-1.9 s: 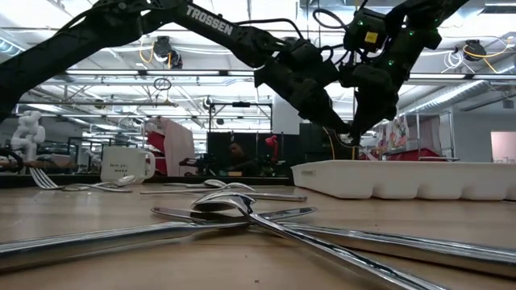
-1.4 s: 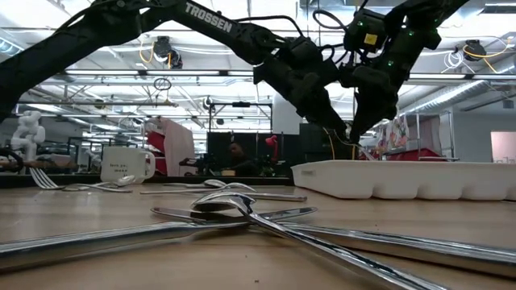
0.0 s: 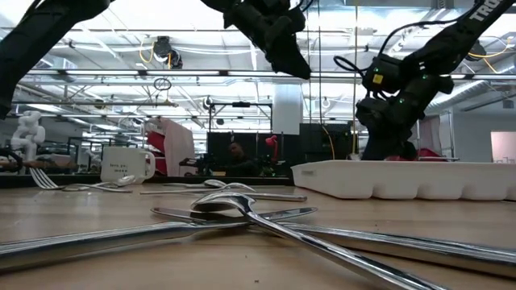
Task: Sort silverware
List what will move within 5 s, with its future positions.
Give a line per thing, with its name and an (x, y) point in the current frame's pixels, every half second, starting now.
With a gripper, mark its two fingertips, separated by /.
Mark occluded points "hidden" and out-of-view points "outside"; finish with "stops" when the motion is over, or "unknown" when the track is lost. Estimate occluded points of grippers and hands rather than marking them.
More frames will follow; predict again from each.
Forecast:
silver spoon: (198, 184) (198, 184) (198, 184) (198, 184) (198, 184) (198, 184) (199, 177) (200, 168) (229, 121) (259, 88) (283, 82)
robot's left gripper: (309, 77)/(310, 72) (306, 79)/(307, 74) (259, 85)/(259, 79) (216, 109)/(217, 109) (207, 165)/(203, 167) (206, 175)/(200, 175) (203, 193)/(201, 193) (208, 169)/(207, 169) (241, 115)/(241, 115) (268, 72)/(268, 72) (287, 83)/(287, 83)
robot's right gripper: (361, 169)/(361, 169) (357, 178)/(360, 180) (352, 134)/(355, 138) (358, 114)/(361, 119) (357, 118)/(361, 123) (358, 119)/(361, 123) (357, 118)/(361, 123) (356, 117)/(360, 122) (330, 81)/(334, 92) (324, 57)/(327, 70) (319, 63)/(321, 76)

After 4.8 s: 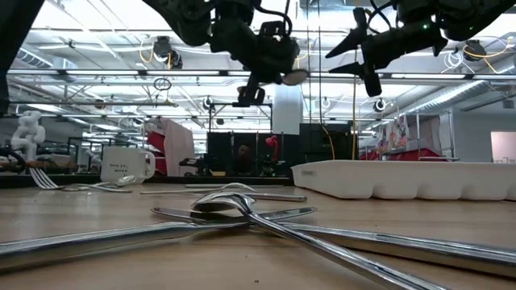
silver spoon: (279, 81) (290, 82) (289, 98) (270, 176) (264, 184) (264, 184) (264, 184) (259, 183) (250, 182) (260, 190) (266, 190)
silver spoon: (202, 190) (202, 190) (202, 190) (202, 190) (202, 190) (202, 190) (202, 190) (197, 188) (189, 184) (182, 188) (178, 189)
robot's left gripper: (282, 78)/(282, 78) (288, 82)/(288, 82) (284, 80)/(284, 80) (277, 79)/(277, 79) (236, 50)/(236, 50) (201, 45)/(201, 45) (195, 49)/(195, 49) (195, 49)/(195, 49) (196, 49)/(196, 49) (221, 45)/(221, 45) (209, 22)/(209, 21)
robot's right gripper: (325, 57)/(327, 70) (309, 65)/(311, 78) (305, 65)/(306, 78) (304, 70)/(308, 86) (298, 104)/(301, 112) (269, 163)/(270, 159) (265, 179)/(267, 173) (271, 178)/(271, 178) (264, 113)/(264, 113) (291, 33)/(291, 33) (273, 115)/(281, 122)

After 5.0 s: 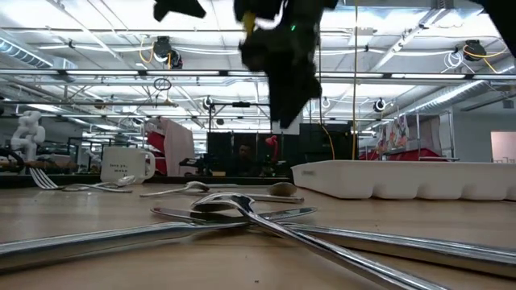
silver spoon: (266, 190) (266, 190) (266, 190) (267, 190) (283, 189) (274, 136) (301, 101) (377, 128) (375, 147) (358, 154) (354, 163)
robot's left gripper: (206, 18)/(207, 18) outside outside outside outside outside (170, 7)/(170, 7) (169, 12)/(169, 11) (168, 16)/(168, 15) stops
robot's right gripper: (271, 122)/(281, 129) (257, 170)/(274, 173) (268, 176)/(286, 177) (268, 193)/(283, 195) (273, 196)/(274, 196) (271, 130)/(271, 130) (306, 102)/(306, 102) (383, 119)/(383, 119) (368, 140)/(368, 140) (356, 156)/(356, 156) (357, 171)/(357, 171)

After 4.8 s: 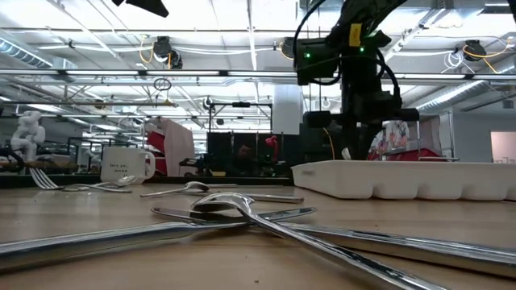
robot's left gripper: (169, 17)/(169, 17) (169, 17)/(169, 17) (169, 17)/(169, 17) (169, 17)/(169, 17) (168, 25)/(168, 24) (163, 32)/(163, 32) stops
robot's right gripper: (358, 167)/(358, 167) (363, 178)/(363, 178) (354, 179)/(348, 178) (349, 166)/(336, 164) (321, 92)/(314, 90) (395, 38)/(392, 50) outside outside outside outside outside

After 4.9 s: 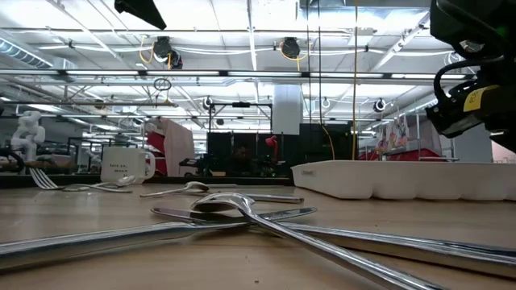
silver table knife: hidden hidden hidden (493, 120) (448, 121) (429, 116) (429, 111) (425, 110) (420, 110) hidden hidden
robot's left gripper: (166, 30)/(166, 29) (166, 30)/(166, 29) (166, 30)/(166, 29) (166, 30)/(166, 29) (166, 30)/(166, 30) (166, 30)/(166, 30) (166, 30)/(166, 30) (166, 30)/(166, 30) (167, 32)/(167, 32) (170, 37)/(171, 37) (176, 34)/(176, 33)
robot's right gripper: outside (506, 187)/(506, 187) (454, 122)/(454, 122) (434, 99)/(434, 99) (413, 67)/(413, 67) (405, 53)/(405, 53) (401, 59)/(401, 59) (392, 61)/(392, 61) (387, 64)/(387, 64) (388, 72)/(388, 72) (339, 125)/(348, 128)

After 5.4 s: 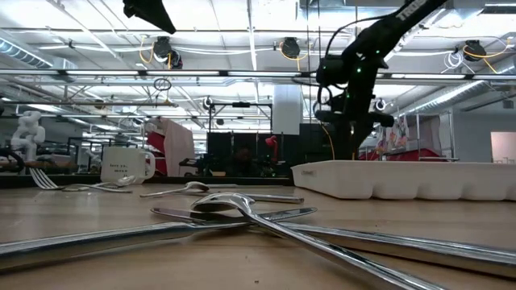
robot's left gripper: (175, 34)/(176, 34) (175, 34)/(176, 33) (174, 41)/(174, 41) (172, 48)/(172, 48) stops
robot's right gripper: (340, 153)/(350, 153) (341, 166)/(351, 165) (354, 169)/(359, 168) (345, 167)/(357, 166) (335, 154)/(346, 154) (341, 170)/(353, 169) (351, 175)/(352, 175) (359, 158)/(360, 158) (359, 155)/(360, 155) (361, 161)/(362, 161) (366, 171)/(369, 172)

